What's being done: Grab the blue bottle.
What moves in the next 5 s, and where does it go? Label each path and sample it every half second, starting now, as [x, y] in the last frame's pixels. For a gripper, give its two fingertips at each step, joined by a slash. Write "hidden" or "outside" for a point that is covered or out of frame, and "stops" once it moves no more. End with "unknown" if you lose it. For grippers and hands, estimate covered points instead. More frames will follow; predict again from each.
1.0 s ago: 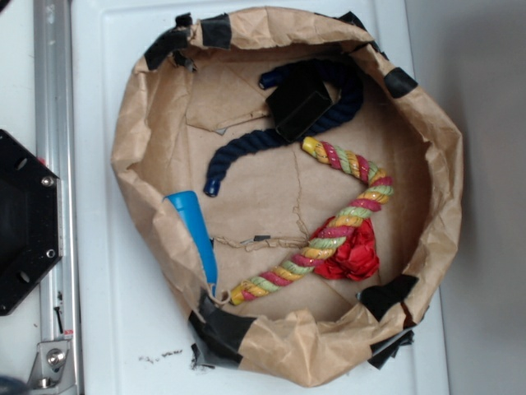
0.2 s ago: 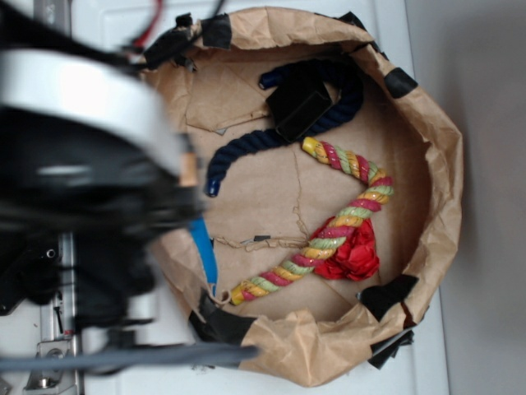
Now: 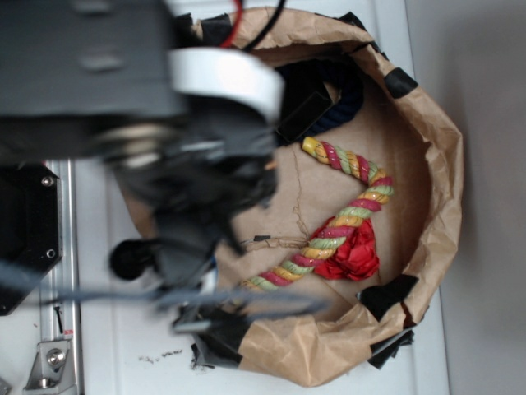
blue bottle: [189, 241] [189, 241] [189, 241] [189, 241] [189, 241] [188, 248] [188, 243] [183, 245] [181, 250] [189, 260] [185, 258]
robot's right gripper: [184, 153]/[190, 253] [200, 158]/[216, 239] [181, 170]/[198, 248] [215, 112]/[244, 196] [202, 172]/[217, 251] [207, 219]/[202, 297] [221, 188]/[227, 265] [206, 200]/[208, 272] [195, 234]/[178, 307] [193, 248]/[167, 318] [196, 248]/[159, 311]

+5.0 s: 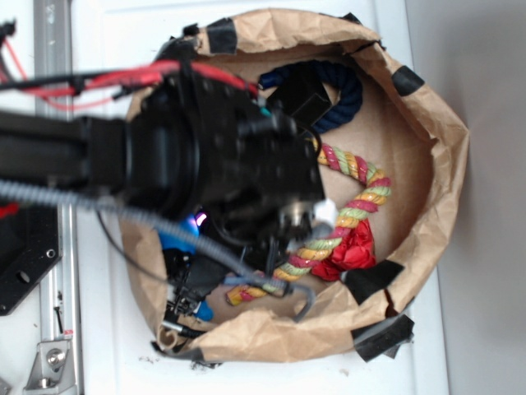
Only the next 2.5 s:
blue bottle: [185, 258] hidden [220, 174] [202, 188] [201, 196] [205, 191]
robot's right gripper: [196, 248]/[159, 311] [217, 201]/[190, 267] [255, 140]/[239, 216] [243, 161]/[218, 236] [228, 199]/[194, 259] [247, 171]/[227, 235]

